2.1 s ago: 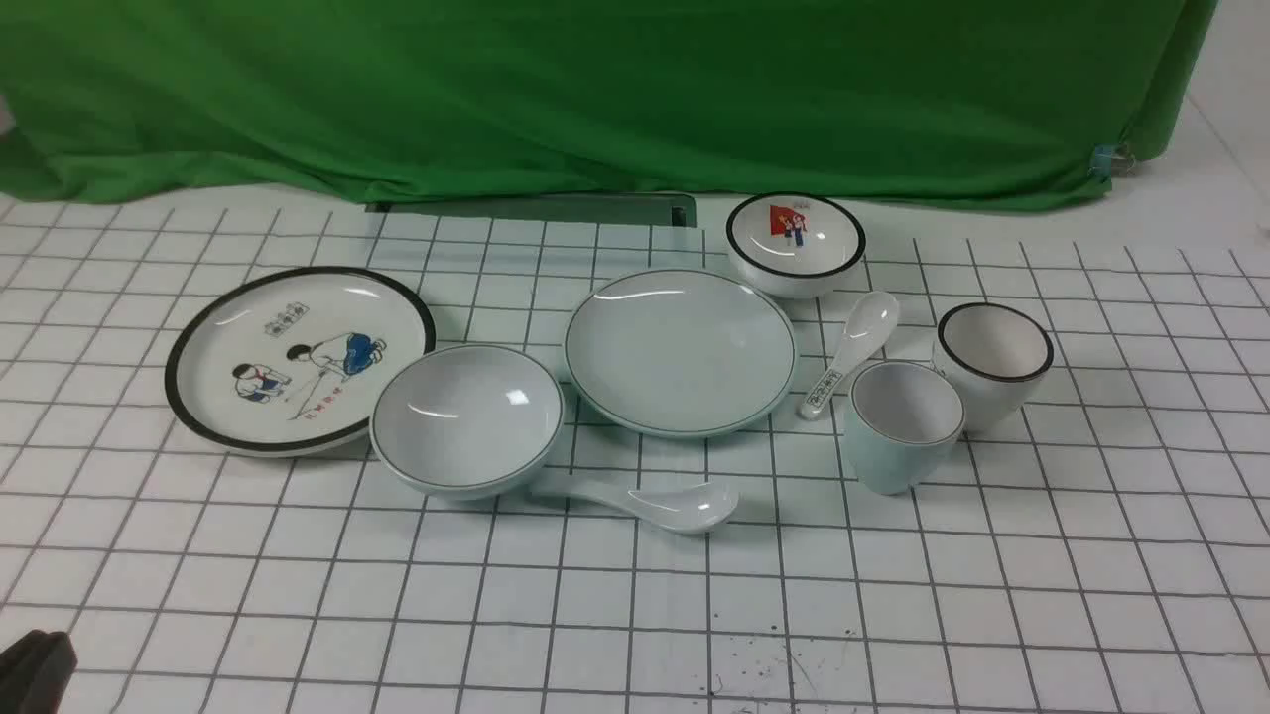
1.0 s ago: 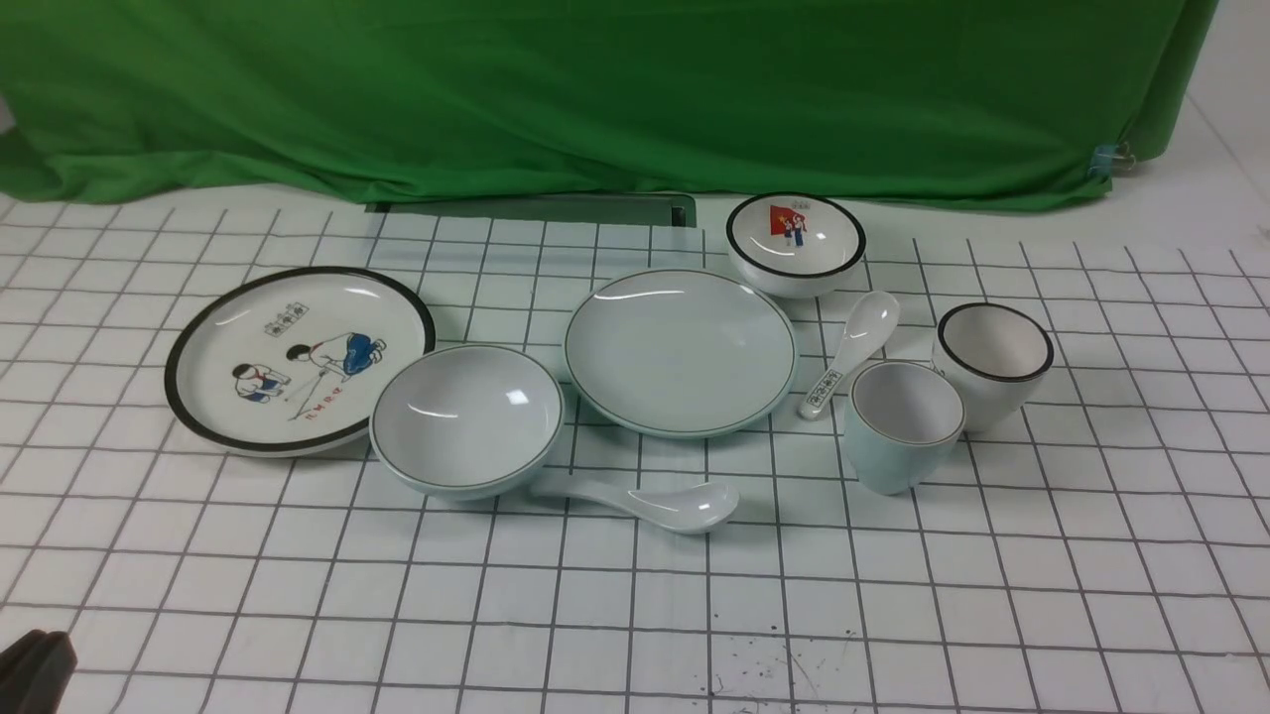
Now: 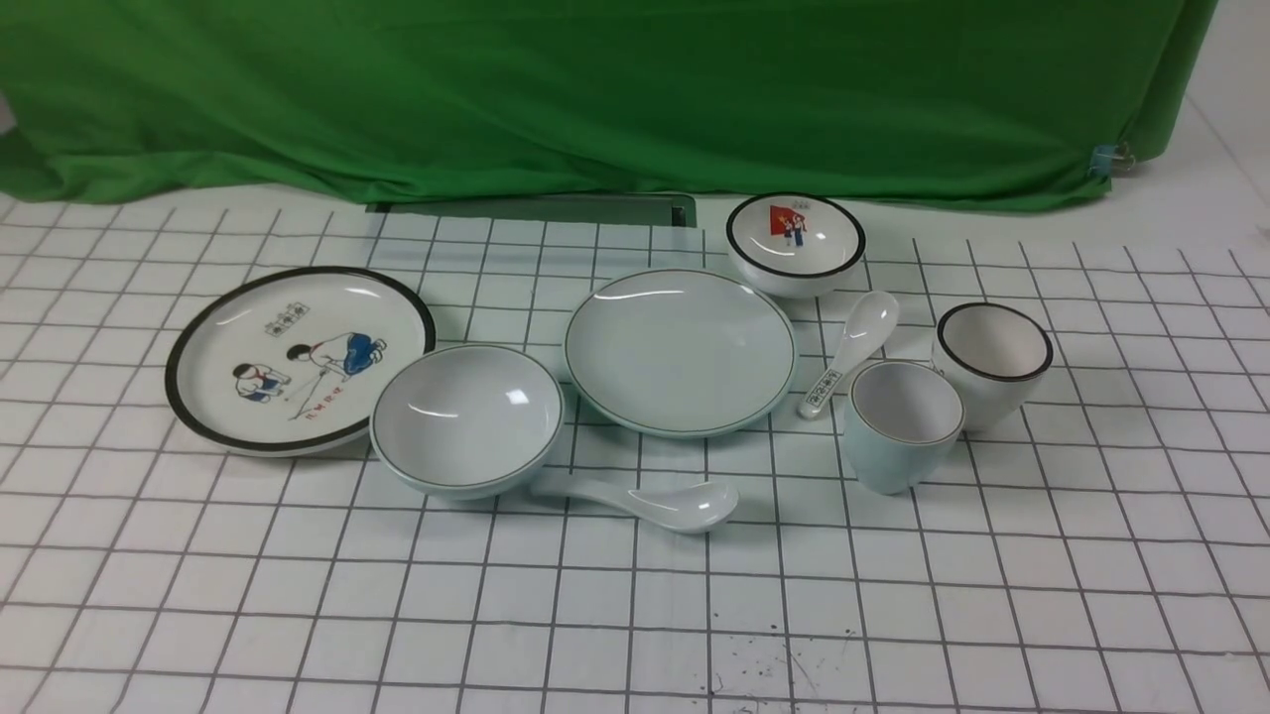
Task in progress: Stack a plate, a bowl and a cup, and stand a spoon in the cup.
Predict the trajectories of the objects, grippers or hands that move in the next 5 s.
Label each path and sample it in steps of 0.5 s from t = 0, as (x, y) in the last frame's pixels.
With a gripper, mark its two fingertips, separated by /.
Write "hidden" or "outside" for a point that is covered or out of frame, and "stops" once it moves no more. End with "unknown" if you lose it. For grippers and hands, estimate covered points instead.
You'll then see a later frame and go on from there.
pale blue bowl: (466, 420) (466, 420) (466, 420) (496, 387) (658, 277) (671, 339) stops
pale blue cup: (903, 424) (903, 424) (903, 424) (903, 424) (903, 424) (900, 422) (885, 407) (877, 392) (862, 384) (808, 353) (665, 317)
robot's left gripper: outside (224, 352)/(228, 353) (350, 396)/(423, 402) (419, 366)/(423, 366) (603, 284)/(607, 284) (577, 301)/(620, 311) (500, 197)/(574, 213) (451, 290)/(508, 303) (454, 309)/(511, 321) (458, 320)/(513, 335) (478, 395)/(532, 405)
robot's right gripper: outside outside (1117, 610)/(1120, 609) (1109, 601)/(1112, 599) (1090, 541)/(1093, 540) (995, 433)/(1041, 420) (922, 423)/(965, 412) (920, 349)/(964, 335) (873, 352)/(903, 335) (812, 207)/(820, 202) (692, 276)/(699, 271)

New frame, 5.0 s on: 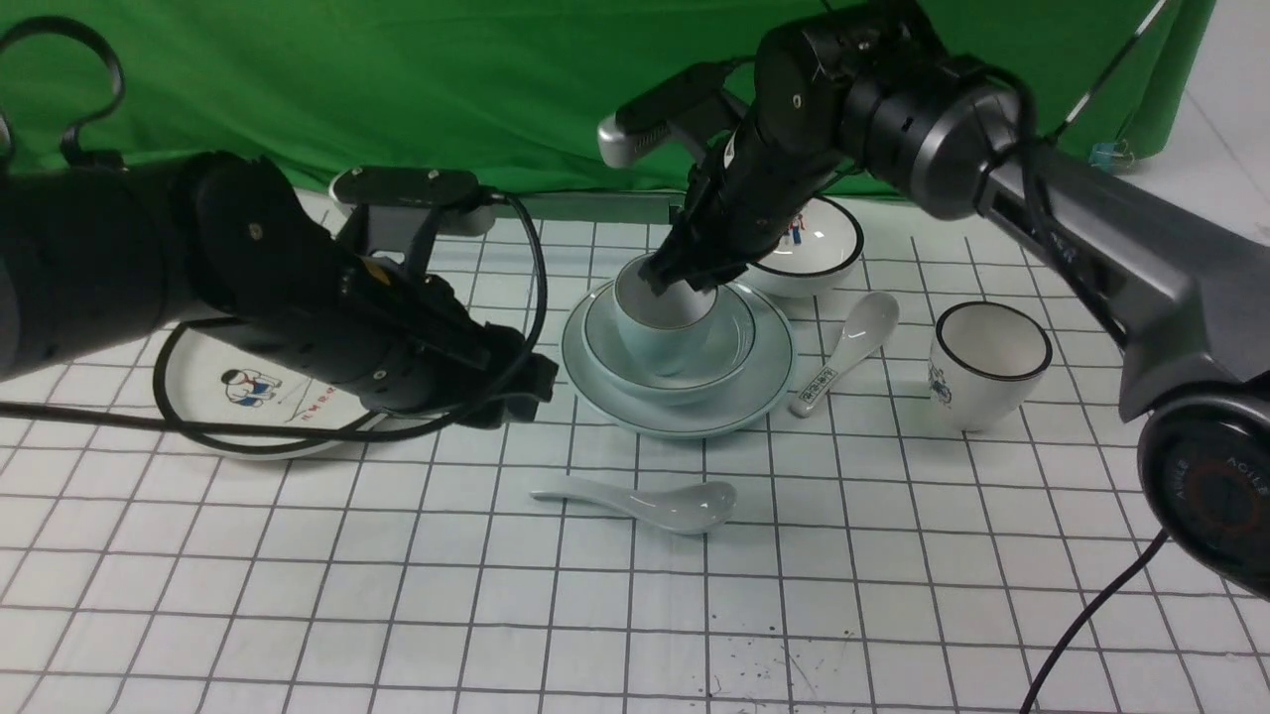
plain pale ceramic spoon: (645, 504) (645, 504) (645, 504) (624, 536) (472, 618) (251, 627) (155, 528) (155, 524) (177, 478) (160, 468) (117, 493)
robot's left gripper: (478, 395)/(532, 405) (532, 444)/(596, 453) (537, 504)/(607, 516) (441, 534)/(493, 552) (445, 546)/(508, 556) (404, 587)/(503, 605) (259, 514)/(353, 551) (200, 427)/(282, 471) (218, 483)/(278, 510) (213, 419)/(279, 459) (207, 455)/(237, 487)
robot's right gripper: (692, 276)/(699, 271) (680, 257)/(721, 229) (804, 332)/(806, 331) (734, 483)/(735, 483) (641, 526)/(644, 523) (936, 379)/(946, 367) outside outside/(1099, 711) stops

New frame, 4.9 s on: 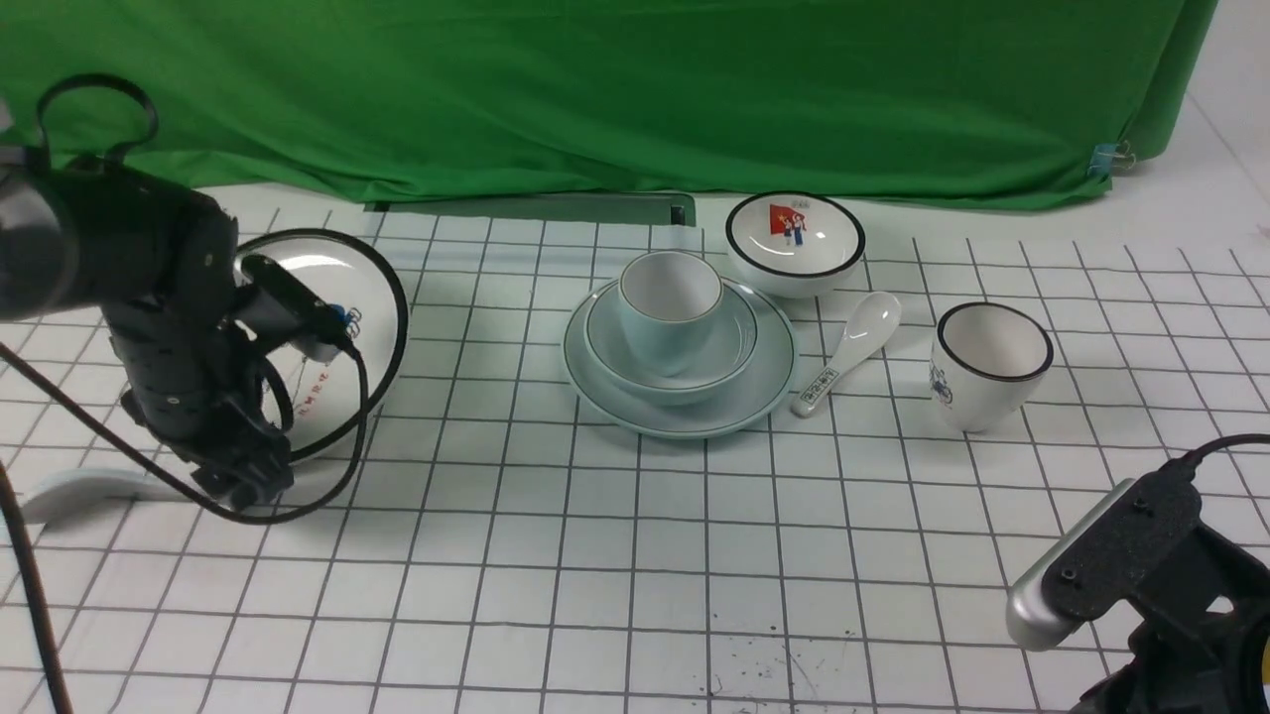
plain pale ceramic spoon: (119, 494) (108, 489) (97, 485) (98, 479) (150, 499) (480, 290) (656, 205) (685, 242) (692, 255) stops
black-rimmed cartoon plate: (280, 345) (273, 348) (265, 351) (264, 351) (269, 326) stops
robot's left gripper: (206, 454)/(248, 498) (207, 449)/(245, 479) (121, 446)/(167, 494) (140, 459)/(176, 494) (170, 477)/(174, 479) (602, 211)/(606, 212) (693, 174)/(697, 176) (698, 213)/(705, 215) (698, 115)/(744, 130) (365, 215)/(365, 215) (238, 418)/(239, 419)
robot's right gripper: outside/(1097, 706) (1073, 707)/(1086, 692) (1072, 708)/(1086, 691) (1067, 703)/(1082, 686) (1067, 703)/(1082, 686) (1058, 692)/(1073, 675) (1052, 685)/(1068, 668) (1052, 685)/(1067, 668) outside outside (1184, 634)/(1191, 628)

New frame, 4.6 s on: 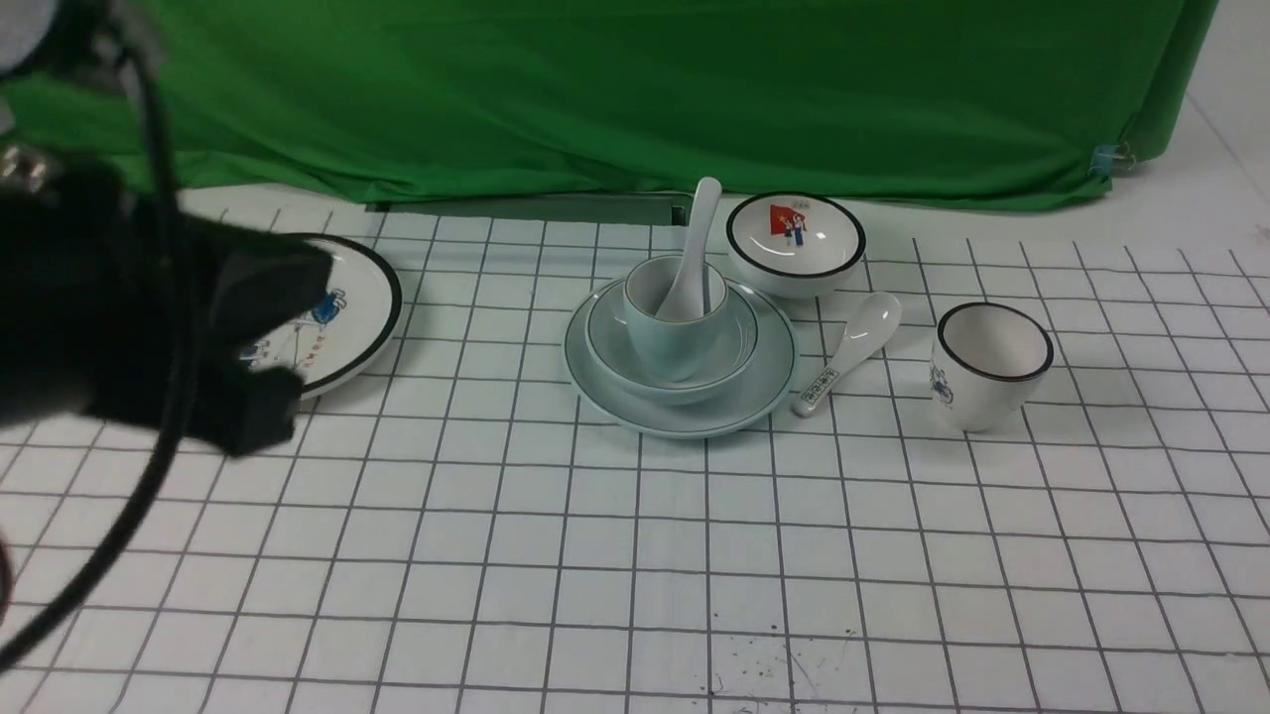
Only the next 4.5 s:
robot's left gripper: (305, 278)/(305, 278) (223, 378)/(225, 379) (239, 423)/(240, 424) (239, 423)/(241, 424) (240, 423)/(243, 425) (45, 500)/(49, 502) (63, 663)/(65, 663) (39, 656)/(42, 656) stops
robot's right gripper: outside (1175, 646)/(1183, 639) (1197, 688)/(1213, 678) outside outside stops

